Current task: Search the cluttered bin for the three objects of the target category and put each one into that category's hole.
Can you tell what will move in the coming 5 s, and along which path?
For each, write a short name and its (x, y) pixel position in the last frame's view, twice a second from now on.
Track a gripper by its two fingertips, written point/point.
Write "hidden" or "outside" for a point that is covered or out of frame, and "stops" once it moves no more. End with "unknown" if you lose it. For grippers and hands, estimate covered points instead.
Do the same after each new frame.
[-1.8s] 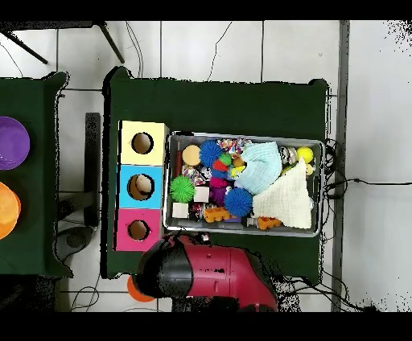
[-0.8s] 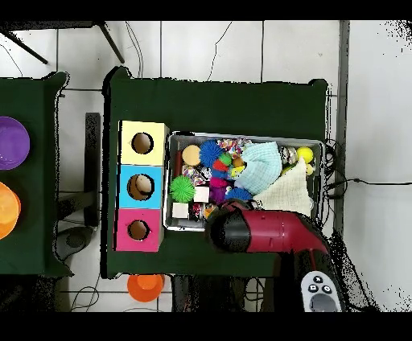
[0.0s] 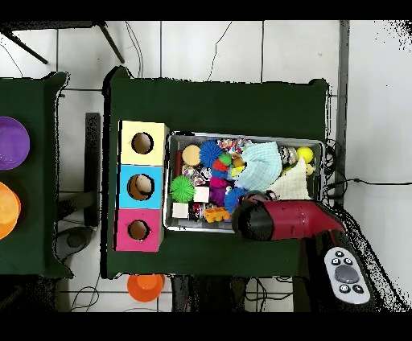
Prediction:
light blue cloth: (259, 167) (259, 167) (259, 167) (260, 167) (261, 167) (261, 167) (259, 167) (255, 166) (247, 166) (230, 163) (215, 160)
cream cloth: (287, 199) (287, 199) (287, 199) (287, 199) (286, 198) (286, 197) (284, 196) (274, 193) (258, 191) (237, 190) (221, 187)
gripper: (254, 195)/(266, 192) (259, 193)/(271, 190) (260, 191)/(272, 187) (262, 192)/(273, 188) (267, 190)/(267, 190) (266, 191)/(266, 191) (267, 187)/(267, 187) (260, 185)/(260, 185) (236, 183)/(236, 183) (213, 180)/(213, 180) (196, 176)/(196, 176)

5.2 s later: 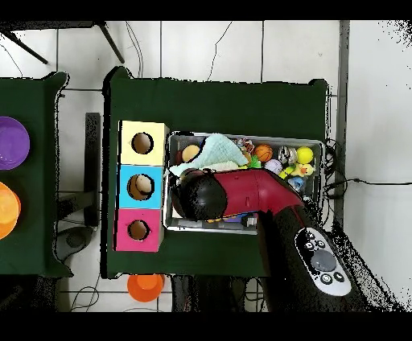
gripper: (191, 176)/(195, 175) (186, 178)/(199, 174) (195, 184)/(208, 180) (231, 190)/(243, 186) (259, 191)/(271, 186) (265, 196)/(275, 188) (252, 196)/(262, 188) (249, 191)/(258, 183) (249, 192)/(257, 184) (246, 197)/(254, 188) (248, 197)/(256, 189)

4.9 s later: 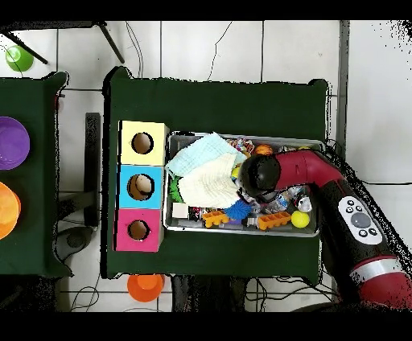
small clear bottle with blue label: (259, 200) (259, 200) (259, 200) (259, 200) (259, 199) (260, 197) (260, 197) hidden hidden (232, 186) (201, 180)
gripper: (247, 197)/(255, 189) (252, 201)/(260, 192) (256, 207)/(263, 198) (254, 208)/(262, 200) (256, 207)/(259, 204) (256, 206)/(259, 203) (263, 209)/(266, 206) (275, 209)/(279, 206) (264, 200)/(268, 197) (239, 188)/(243, 185) (210, 182)/(214, 178)

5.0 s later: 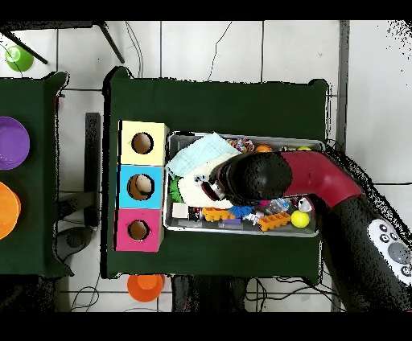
small clear bottle with blue label: (205, 180) (167, 175) hidden hidden hidden hidden (144, 187) stops
gripper: (211, 182)/(215, 179) (173, 176)/(176, 172) (141, 175)/(144, 171) (145, 183)/(148, 179) (151, 188)/(154, 184) (147, 198)/(151, 194) (144, 200)/(148, 197) (143, 197)/(146, 194) (143, 197)/(147, 194) (142, 198)/(147, 193) (140, 201)/(150, 191)

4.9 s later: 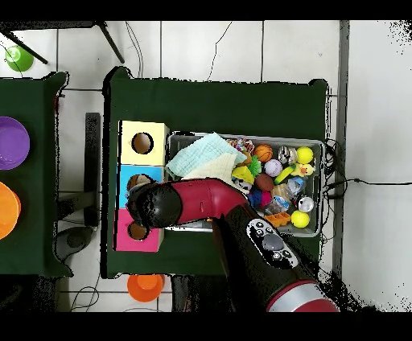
gripper: (140, 201)/(150, 191) (140, 201)/(150, 191) (140, 200)/(151, 191) (143, 201)/(153, 191) (163, 204)/(173, 195) (202, 199)/(213, 190) (253, 200)/(264, 193) (275, 195)/(286, 188) (280, 185)/(290, 176) (283, 179)/(293, 170) (287, 169)/(296, 159)

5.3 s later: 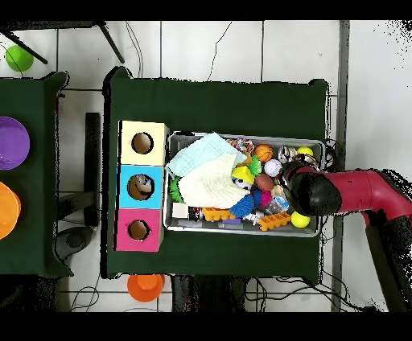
gripper: (287, 167)/(296, 157) (285, 164)/(293, 155) (284, 164)/(292, 154) (286, 166)/(294, 156) (288, 180)/(296, 171) (288, 191)/(296, 182) (289, 193)/(297, 184) (288, 193)/(296, 184) (291, 190)/(291, 190) (292, 190)/(292, 190) (298, 195)/(298, 195)

